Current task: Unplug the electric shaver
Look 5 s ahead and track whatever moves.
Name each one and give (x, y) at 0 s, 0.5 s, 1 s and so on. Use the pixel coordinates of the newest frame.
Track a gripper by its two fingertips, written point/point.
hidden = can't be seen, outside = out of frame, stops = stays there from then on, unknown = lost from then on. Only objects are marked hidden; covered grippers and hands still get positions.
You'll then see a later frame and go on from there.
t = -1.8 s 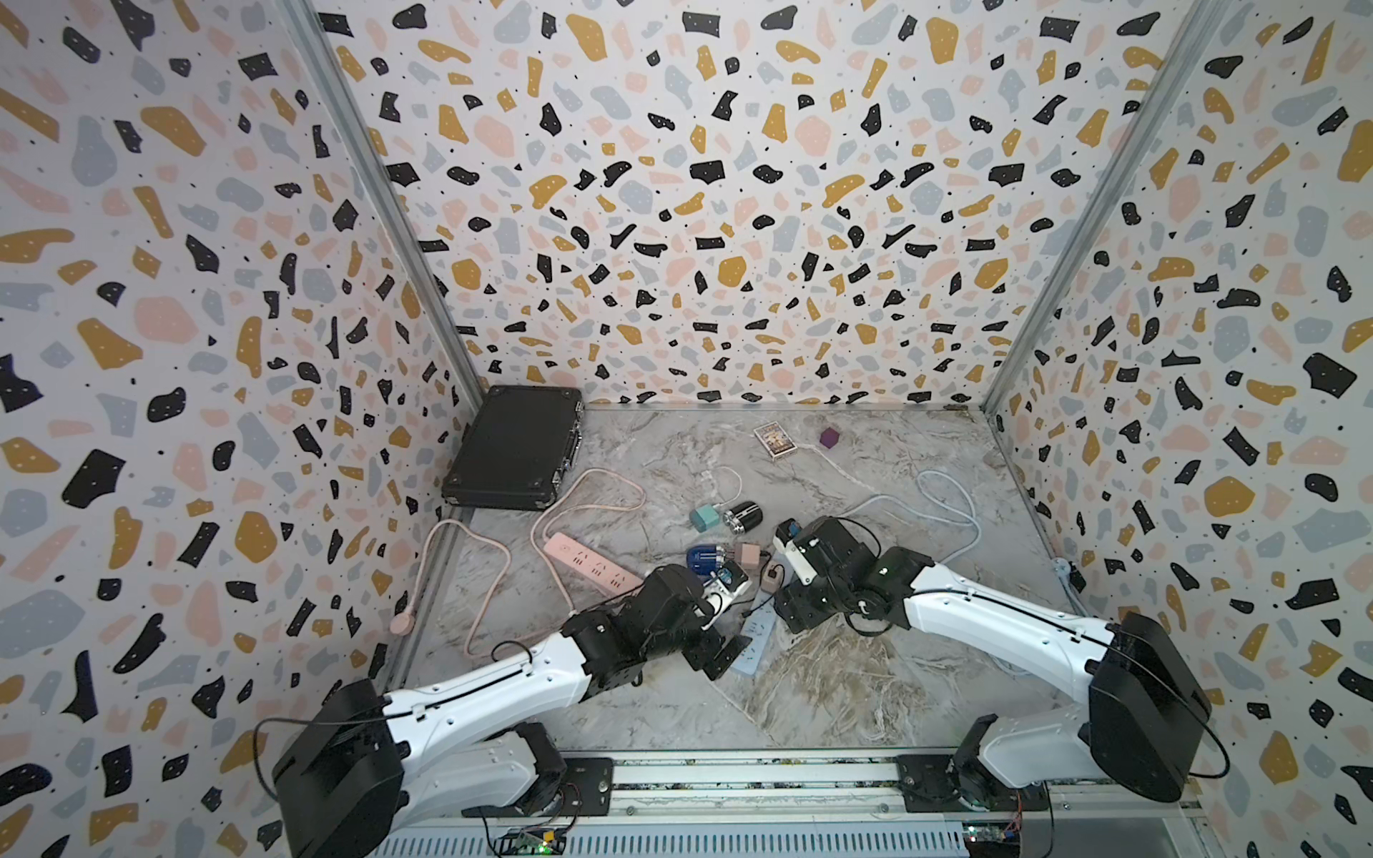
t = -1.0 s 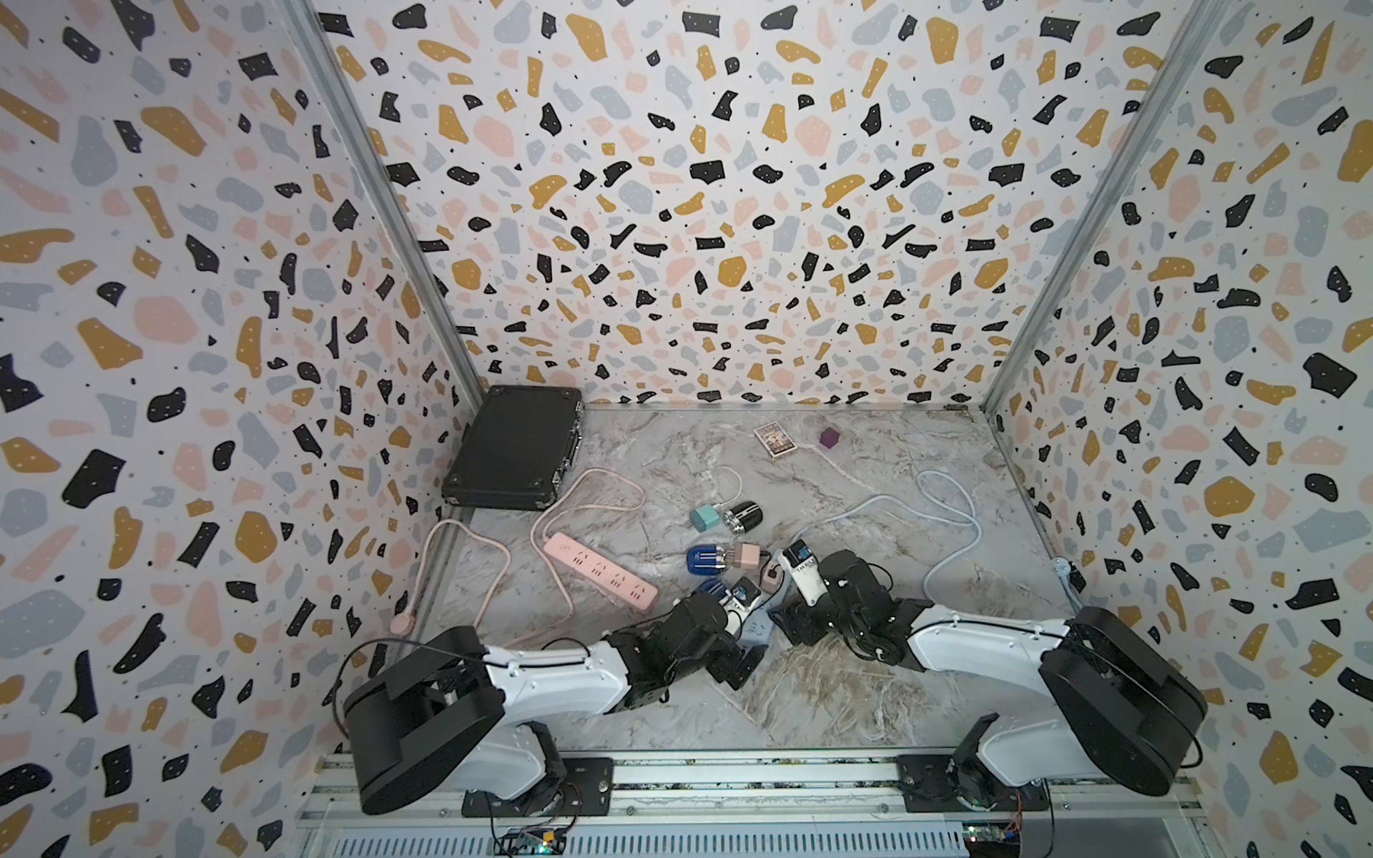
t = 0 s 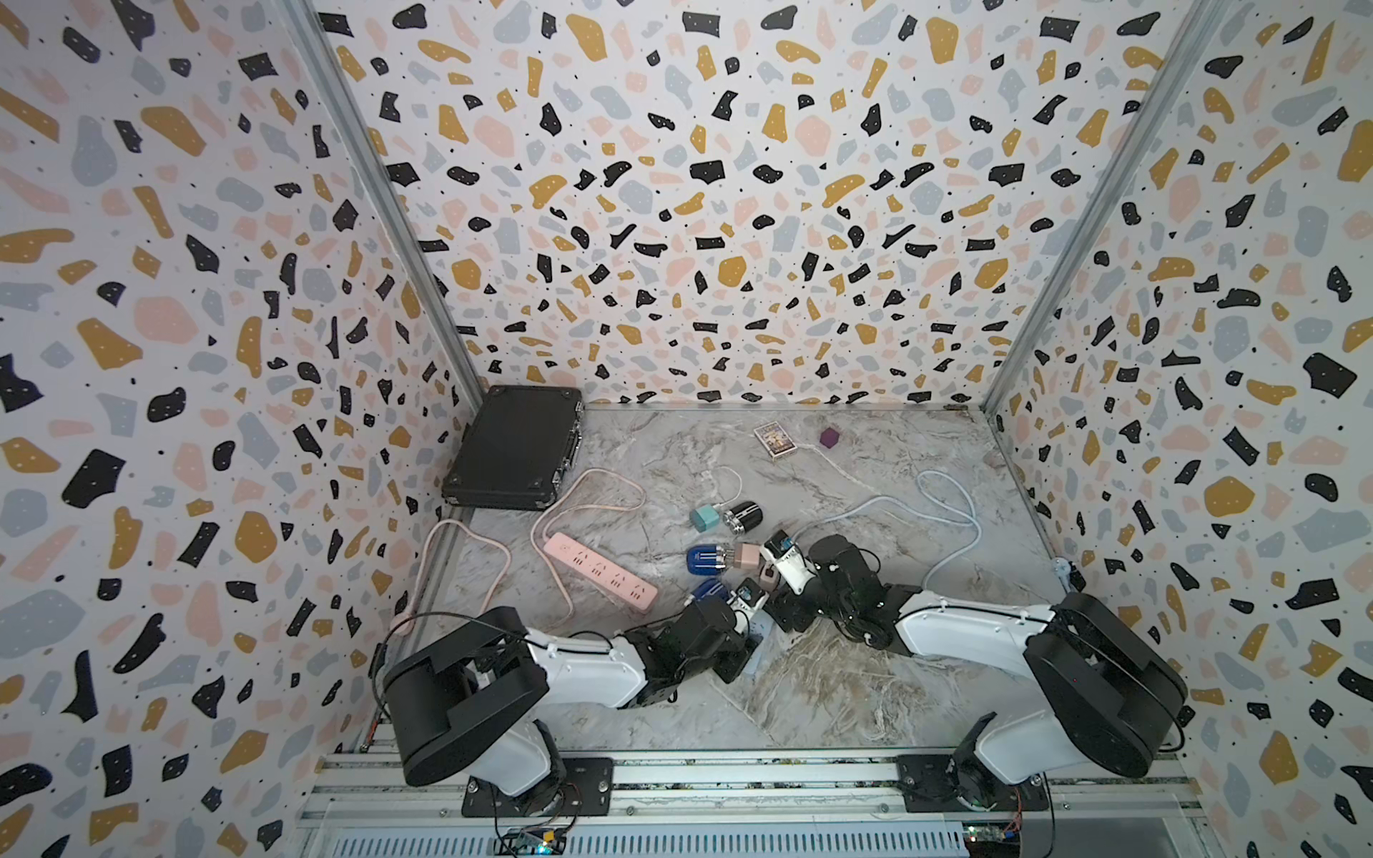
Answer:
robot's left gripper: (739, 620)/(760, 640) (746, 623)/(761, 639) (752, 625)/(762, 636) (757, 624)/(766, 635) (768, 634)/(776, 644) (765, 635)/(772, 644) (763, 636)/(771, 644) (767, 634)/(773, 642) (771, 632)/(777, 639) stops
robot's right gripper: (757, 602)/(781, 575) (759, 600)/(780, 574) (766, 590)/(790, 562) (765, 591)/(789, 564) (769, 590)/(793, 564) (769, 586)/(792, 560) (770, 583)/(787, 563) (779, 584)/(794, 567) (787, 587)/(804, 571) (790, 586)/(808, 573) (801, 591)/(820, 577)

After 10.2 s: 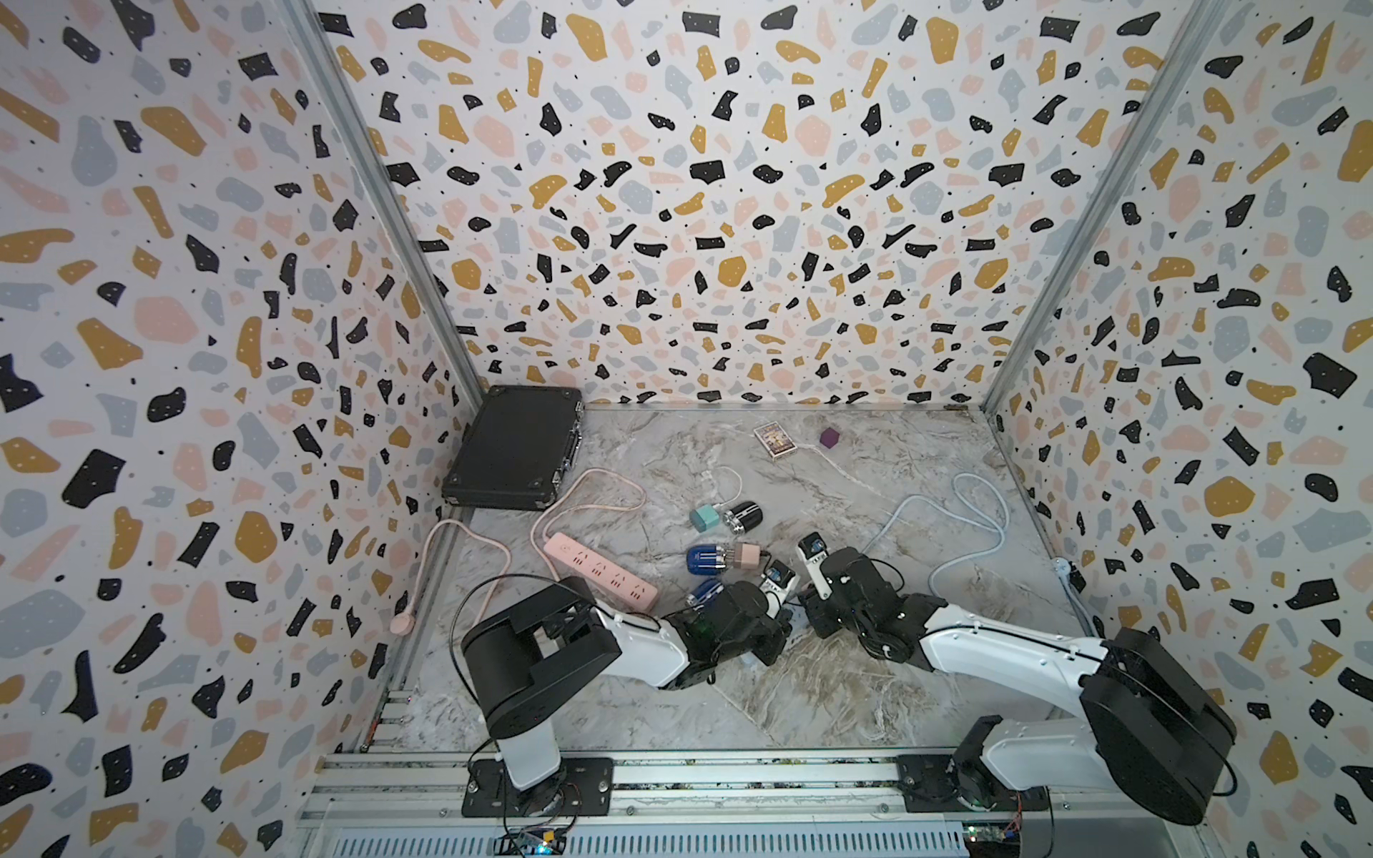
robot's left gripper: (788, 616)/(789, 617) (792, 614)/(792, 615) (796, 613)/(796, 613) (798, 613)/(799, 613) (798, 616)/(799, 617) (803, 616)/(804, 617) (803, 613)/(804, 613) (774, 619)/(775, 619) (726, 575)/(737, 584) (705, 578)/(726, 593) (701, 581)/(724, 598)
robot's right gripper: (800, 597)/(820, 585) (800, 595)/(820, 582) (804, 595)/(824, 581) (806, 595)/(826, 582) (807, 596)/(827, 584) (809, 597)/(829, 585) (809, 576)/(829, 563) (812, 570)/(833, 558) (788, 544)/(809, 536) (783, 554)/(803, 550) (767, 539)/(787, 536)

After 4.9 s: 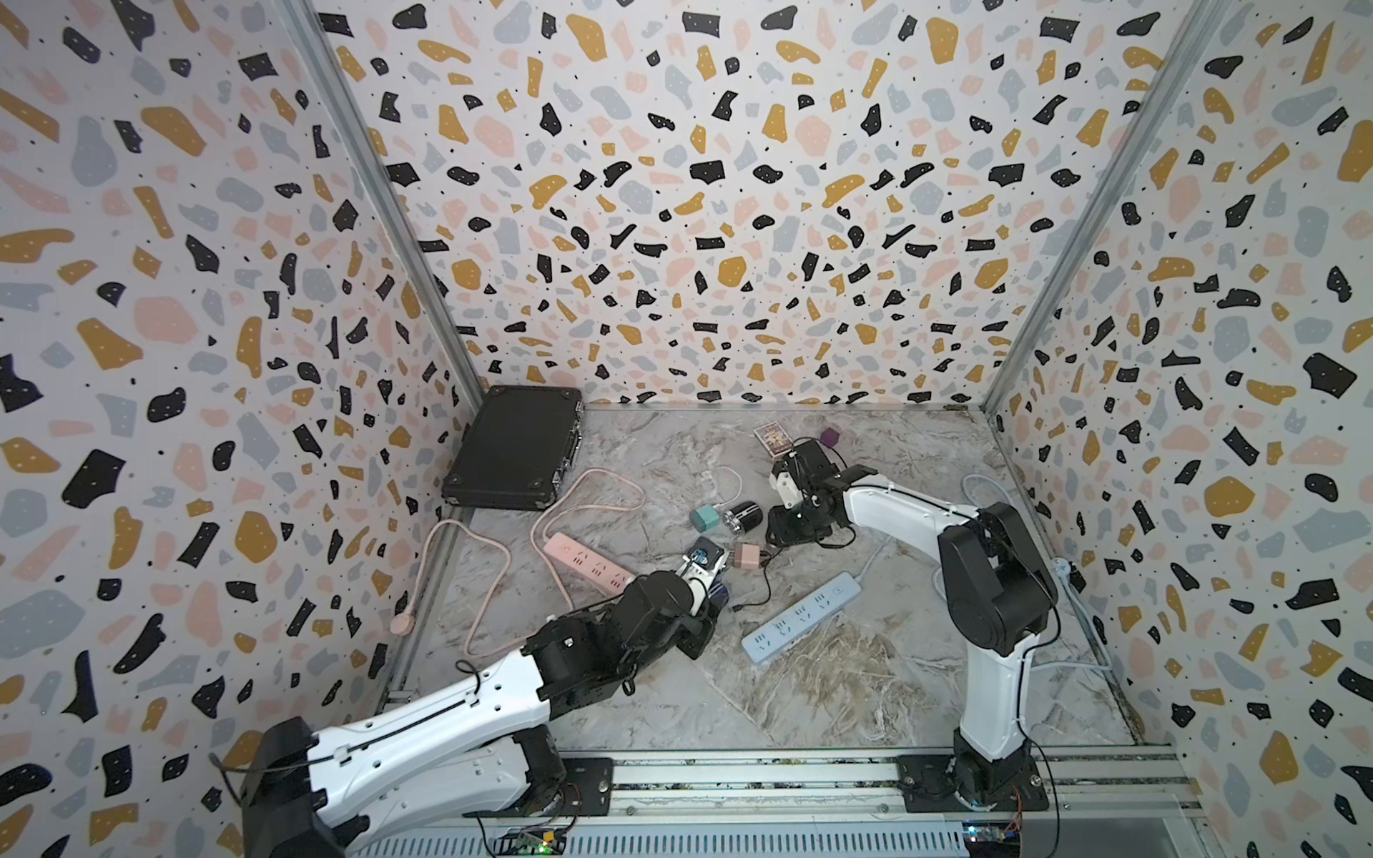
light blue power strip: (800, 618) (800, 618) (800, 618) (812, 627) (825, 638) (832, 646) stops
robot's left gripper: (702, 579)/(724, 596) (700, 581)/(724, 599) (695, 578)/(725, 600) (656, 554)/(711, 581) (634, 549)/(692, 572) (562, 529)/(623, 532) (530, 559)/(586, 552) (528, 551)/(580, 543) (545, 531)/(596, 531) stops
robot's right gripper: (767, 540)/(786, 536) (767, 543)/(795, 538) (776, 527)/(810, 521) (744, 612)/(775, 594) (769, 642)/(800, 624) (852, 544)/(900, 538) (905, 543)/(957, 546) stops

